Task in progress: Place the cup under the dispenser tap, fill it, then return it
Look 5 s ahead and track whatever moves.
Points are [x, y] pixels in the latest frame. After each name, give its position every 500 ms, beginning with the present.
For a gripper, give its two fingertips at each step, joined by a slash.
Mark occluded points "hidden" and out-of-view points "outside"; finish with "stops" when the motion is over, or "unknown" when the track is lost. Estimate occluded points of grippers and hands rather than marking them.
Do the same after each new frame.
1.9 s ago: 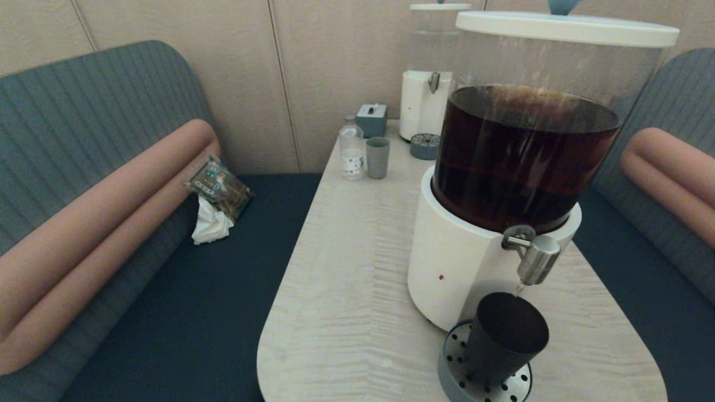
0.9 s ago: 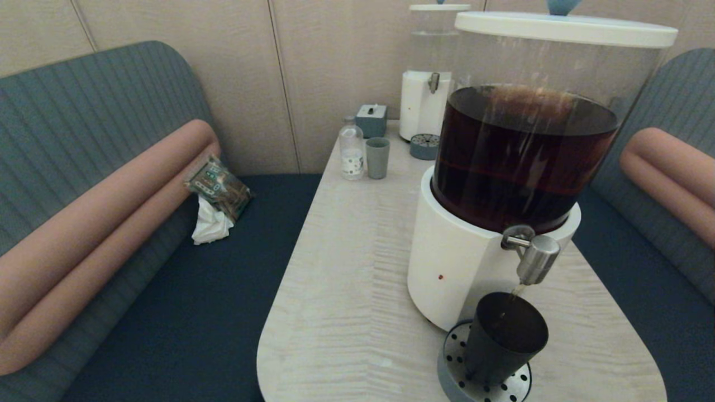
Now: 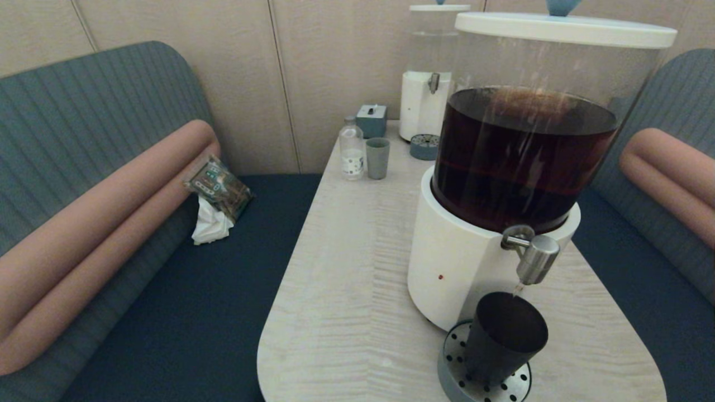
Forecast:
robot's left gripper: outside outside outside outside outside outside outside [82, 82]/[83, 81] [293, 136]/[294, 137] [363, 191]/[364, 192] [437, 222]/[437, 223]

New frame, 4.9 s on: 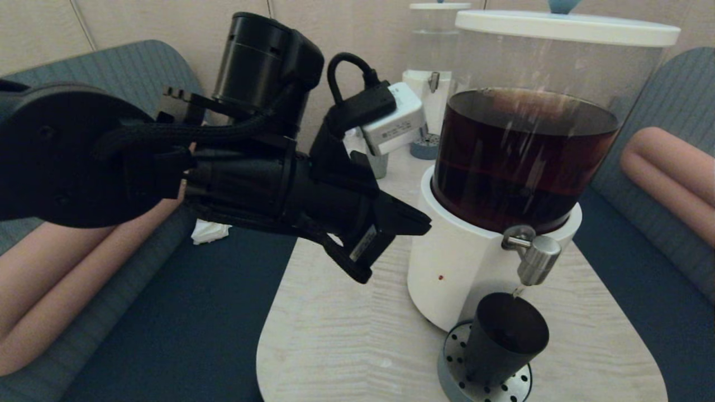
robot's left gripper: [428, 217]/[429, 219] [479, 245]/[479, 247] [498, 247]/[499, 248] [509, 253]/[510, 254] [514, 247]/[515, 249] [515, 243]/[516, 245] [517, 230]/[518, 231] [527, 209]/[528, 210] [528, 210]/[529, 212] [516, 206]/[517, 207] [475, 150]/[477, 151]

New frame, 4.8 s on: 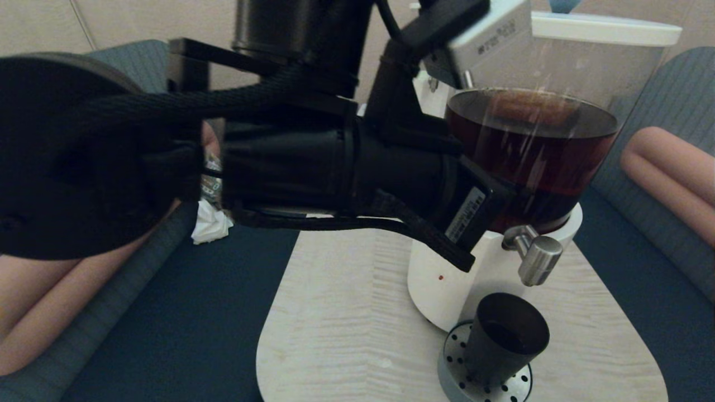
robot's left gripper: [508, 181]/[509, 182] [364, 120]/[366, 120] [185, 219]/[185, 221] [185, 386]/[184, 389] [182, 398]/[181, 401] [212, 396]/outside [291, 326]/[294, 401] [374, 267]/[387, 336] [418, 295]/[432, 369] [438, 302]/[453, 379] [458, 309]/[477, 387]

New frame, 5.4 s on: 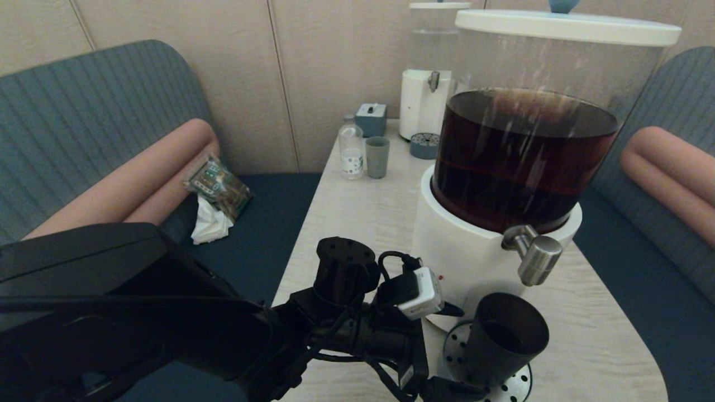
robot's left gripper: [461, 308]/[483, 385] [463, 301]/[488, 375] [464, 297]/[491, 368] [475, 302]/[504, 375] [488, 305]/[518, 379] [495, 308]/[526, 381] [492, 304]/[526, 375] [493, 303]/[528, 373] [497, 310]/[520, 355] [500, 316]/[520, 357] [497, 316]/[518, 358]

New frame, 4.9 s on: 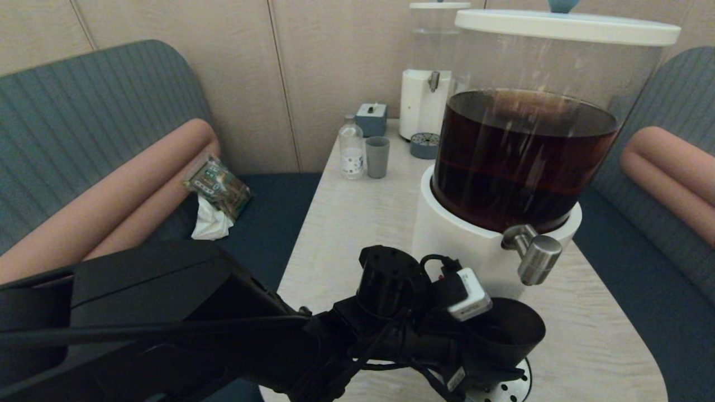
black plastic cup: [500, 342] [491, 341] [460, 317] [426, 292] [384, 266] [342, 240] [313, 222] [320, 226] [324, 229] stops
robot's left gripper: [496, 319]/[517, 360] [488, 320]/[510, 363] [457, 302]/[481, 340] [427, 270]/[454, 299] [374, 243]/[399, 263] [324, 201]/[347, 212] [316, 213]/[336, 224] [322, 216]/[341, 225] [326, 219]/[345, 229] stops

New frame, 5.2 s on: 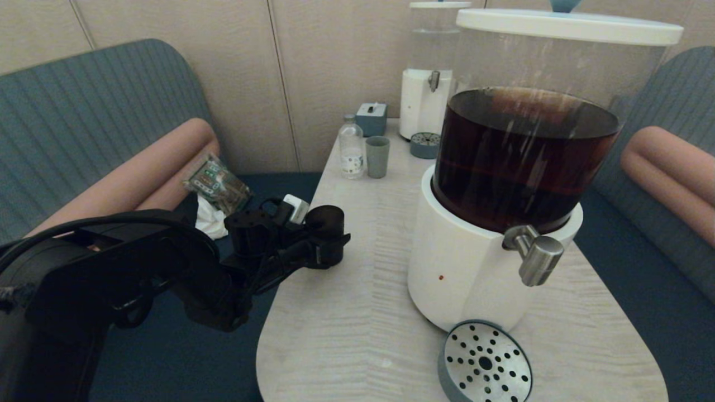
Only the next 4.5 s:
robot's left gripper: [323, 221]/[348, 233] [320, 217]/[351, 232] [313, 215]/[347, 232] [298, 208]/[337, 228] [268, 190]/[293, 204] [180, 159]/[181, 160] outside outside outside outside

